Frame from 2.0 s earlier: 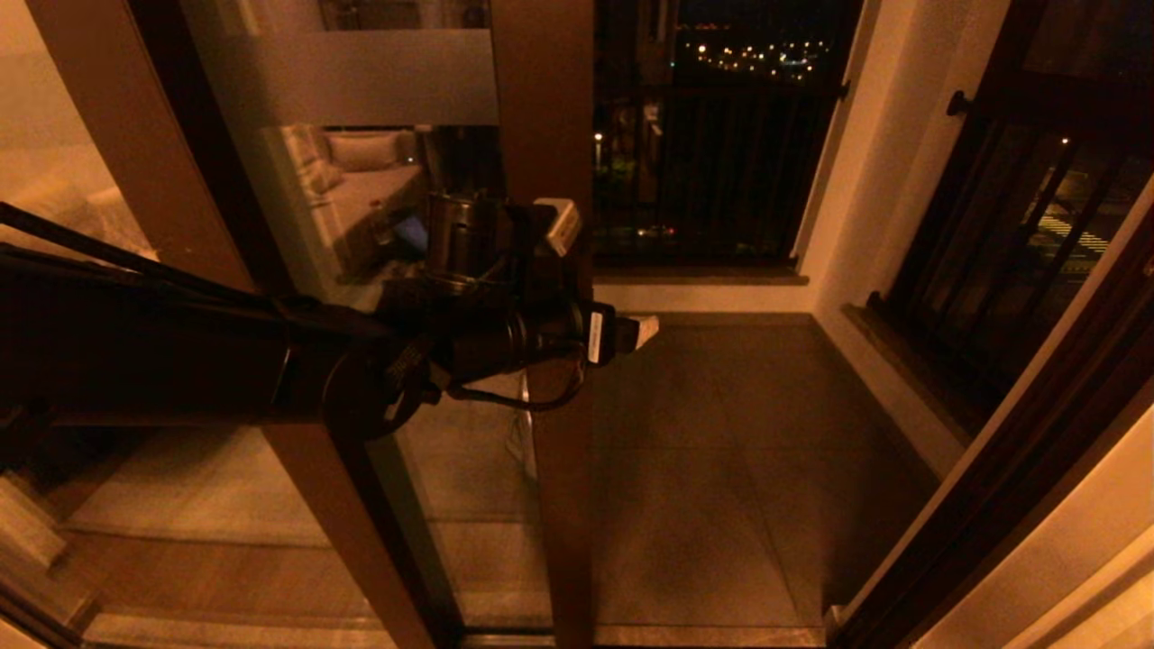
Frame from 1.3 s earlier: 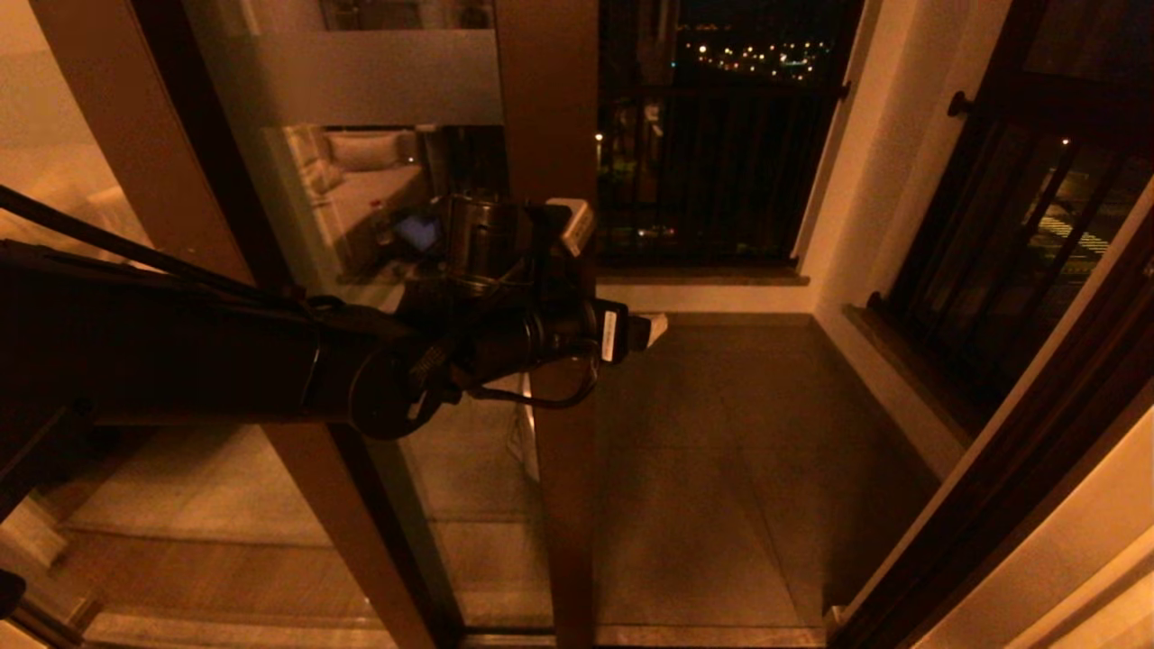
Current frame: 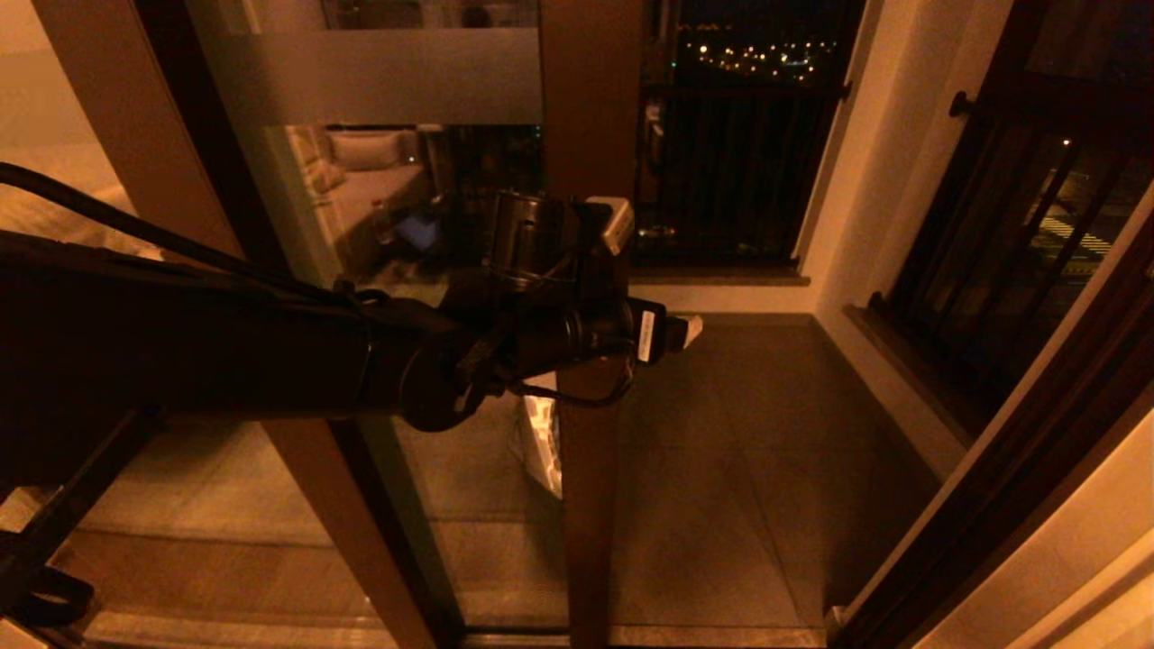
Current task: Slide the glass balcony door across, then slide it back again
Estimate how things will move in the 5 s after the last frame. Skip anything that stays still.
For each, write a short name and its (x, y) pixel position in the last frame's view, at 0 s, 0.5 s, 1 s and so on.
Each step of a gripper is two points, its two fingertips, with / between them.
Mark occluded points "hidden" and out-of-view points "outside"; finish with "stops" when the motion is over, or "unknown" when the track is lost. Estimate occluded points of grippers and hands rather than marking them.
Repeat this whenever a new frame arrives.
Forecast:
brown-framed sliding glass door: (426, 303) (450, 303) (467, 303) stops
robot's left gripper: (642, 293)/(735, 317) (672, 297)/(769, 325) (662, 288)/(765, 316) (515, 223)/(637, 240) outside/(33, 276) outside outside outside outside stops

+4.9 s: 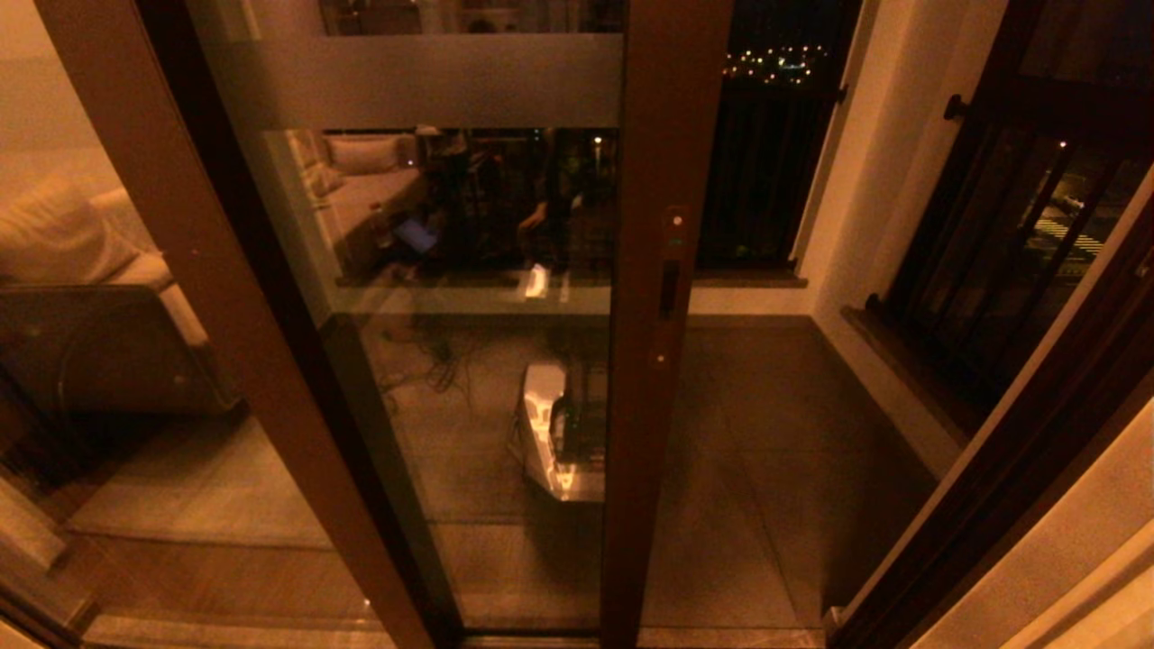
robot's right gripper: outside (1007, 189)/(1009, 188) (766, 287)/(769, 287) (739, 291)/(743, 290) (703, 295)/(706, 294) (695, 293)/(698, 293) (681, 293)/(684, 293) (688, 286)/(691, 286) (692, 286)/(695, 286) (705, 283)/(708, 283) (716, 282)/(719, 281)

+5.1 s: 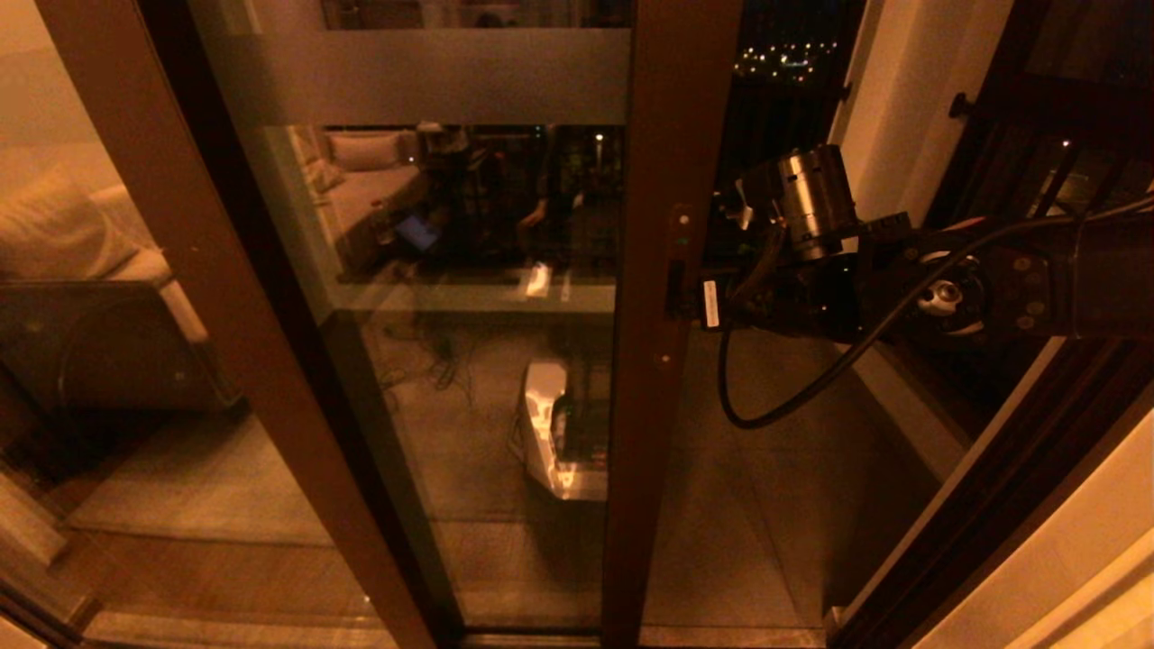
brown-framed sliding glass door: (472, 303) (479, 303) (487, 303) (497, 305) (501, 305) (505, 305) (512, 304) (535, 303) (551, 303) stops
robot's right gripper: (717, 282)/(720, 282) (725, 282)/(727, 282) (734, 280)/(737, 280) (750, 279)/(753, 279) (763, 276)/(766, 276) (774, 274)/(777, 274) (791, 273)/(794, 272) (813, 267)/(816, 267) (828, 272)/(832, 271) (852, 271)/(855, 271) (862, 271)/(865, 270)

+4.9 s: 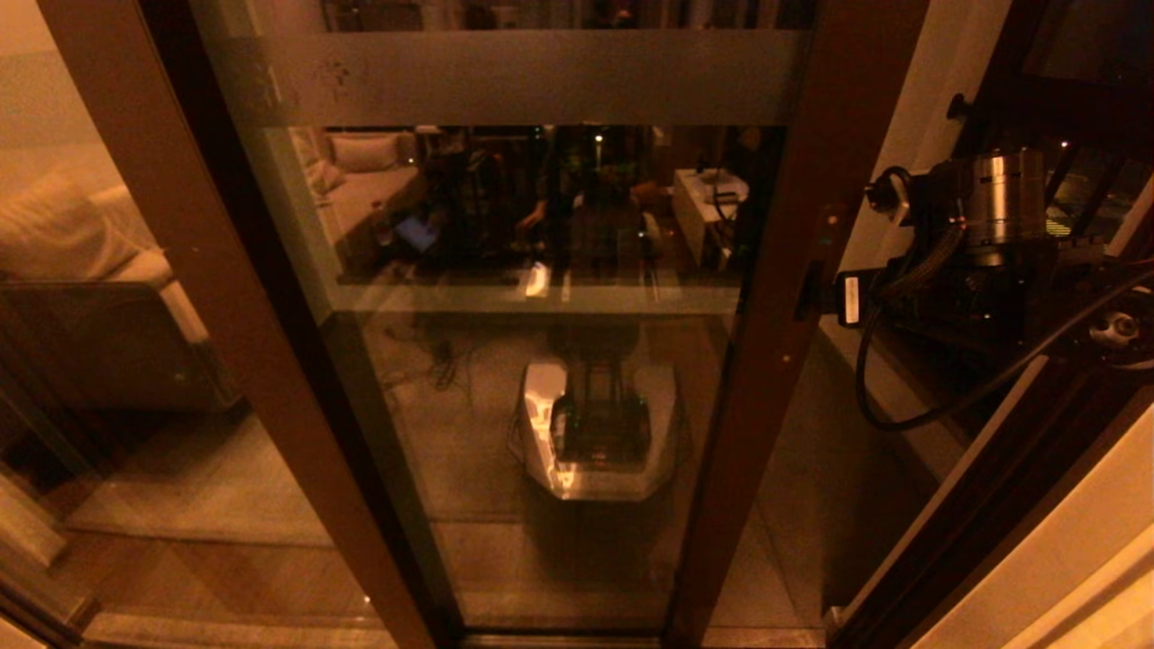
brown-framed sliding glass door: (559, 303) (566, 303) (581, 305) (600, 305) (613, 305) stops
robot's right gripper: (860, 271)/(863, 270) (871, 272)/(874, 272) (899, 270)/(903, 270) (924, 269)/(927, 268) (945, 267)/(949, 267) (961, 273)/(965, 272) (973, 277)/(977, 276) (954, 276)/(957, 276) (958, 280)/(962, 280) (972, 277)/(976, 276) (988, 277)/(992, 277)

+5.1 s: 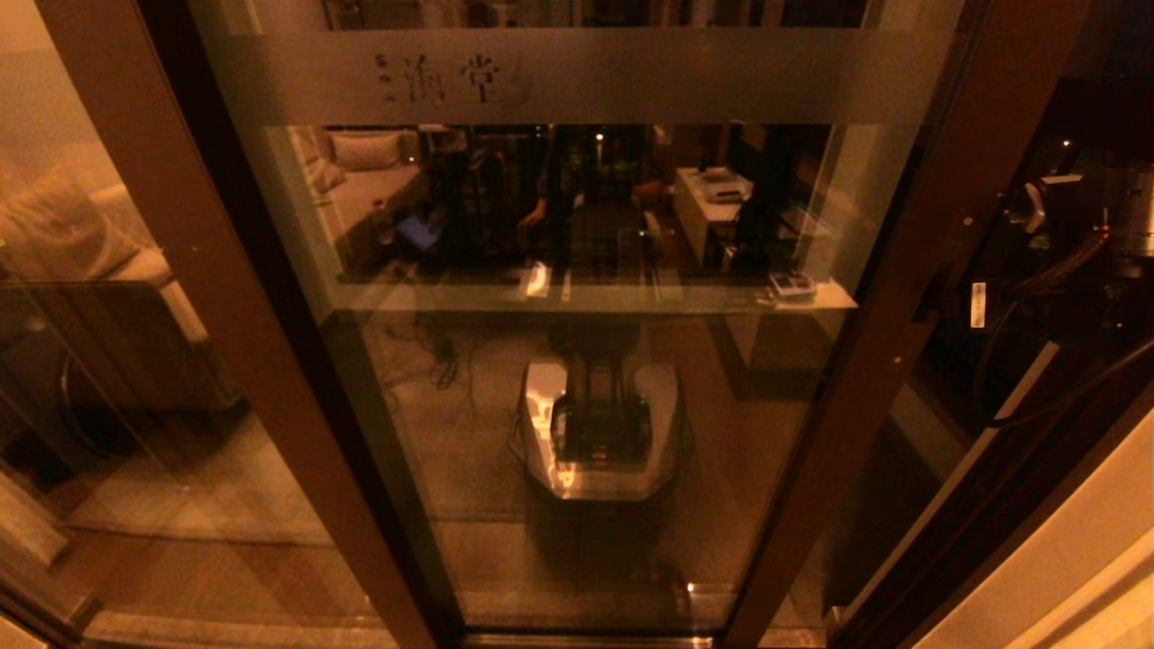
brown-framed sliding glass door: (622, 303) (631, 303) (644, 303) (656, 303) (656, 306) (665, 306) (678, 304) stops
robot's right gripper: (990, 277)/(994, 277) (1004, 278)/(1007, 278) (1026, 276)/(1030, 276) (1042, 276)/(1046, 276) (1054, 277)/(1058, 276) (1073, 278)/(1077, 278) (1093, 281)/(1097, 281) (1101, 284)/(1106, 284) (1115, 288)/(1119, 288) (1118, 282)/(1123, 282) (1151, 265)/outside

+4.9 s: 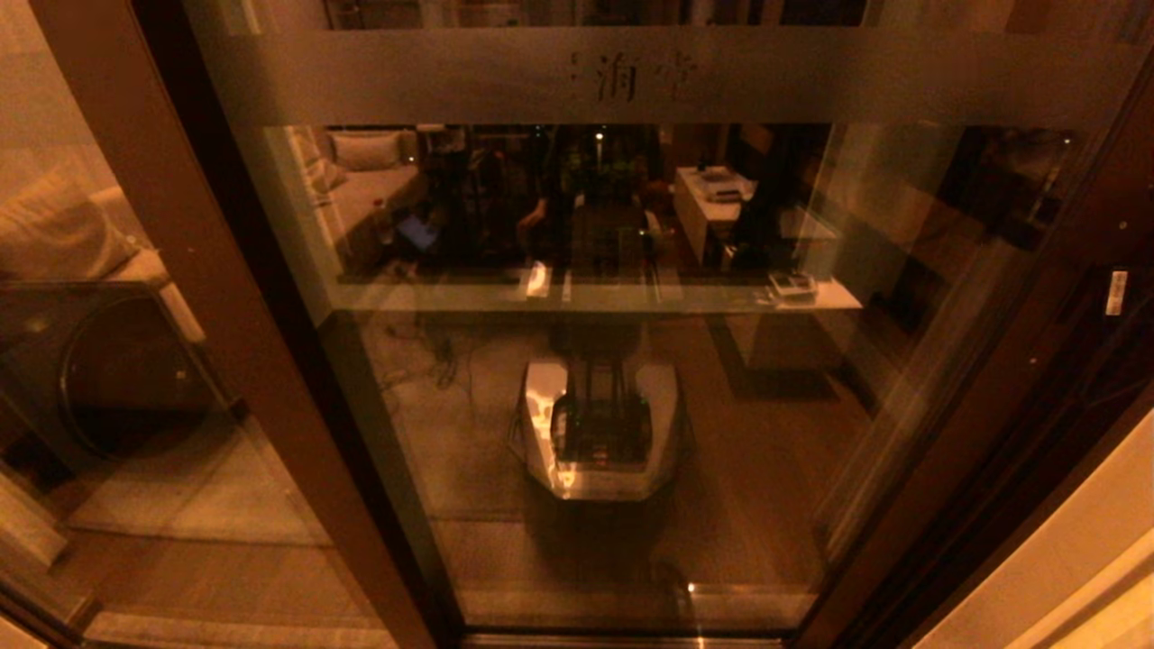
robot's right gripper: (1138, 264)/(1143, 264) outside outside (1114, 296)/(1119, 296) (1073, 296)/(1077, 296) (1064, 282)/(1068, 282) (1053, 286)/(1057, 286) (1058, 283)/(1062, 283) (1072, 282)/(1076, 282) (1084, 278)/(1088, 278) (1098, 278)/(1102, 278)

